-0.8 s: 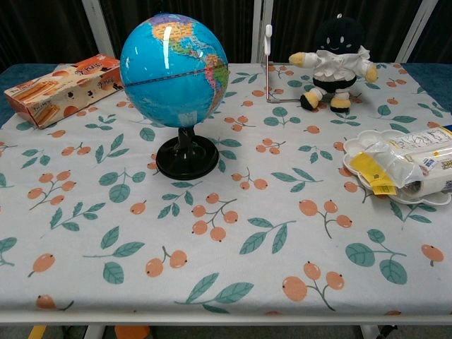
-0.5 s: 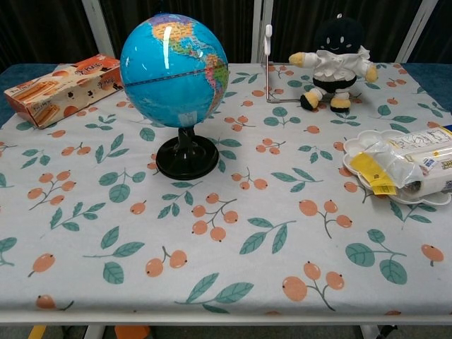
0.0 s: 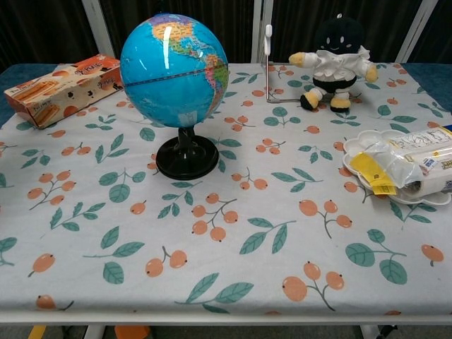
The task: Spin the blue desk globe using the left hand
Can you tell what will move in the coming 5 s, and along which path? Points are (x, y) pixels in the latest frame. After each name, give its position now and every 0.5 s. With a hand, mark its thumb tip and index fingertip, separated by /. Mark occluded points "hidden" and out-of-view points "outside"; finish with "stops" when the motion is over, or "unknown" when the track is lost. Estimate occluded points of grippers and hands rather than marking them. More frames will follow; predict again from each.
left robot hand: outside outside (126, 124)/(179, 22) (121, 125)/(169, 31) (105, 114)/(145, 20) (118, 112)/(158, 9) (140, 125)/(192, 29) (125, 121)/(172, 35) (101, 112)/(103, 71) (124, 103)/(166, 0) (138, 128)/(194, 31)

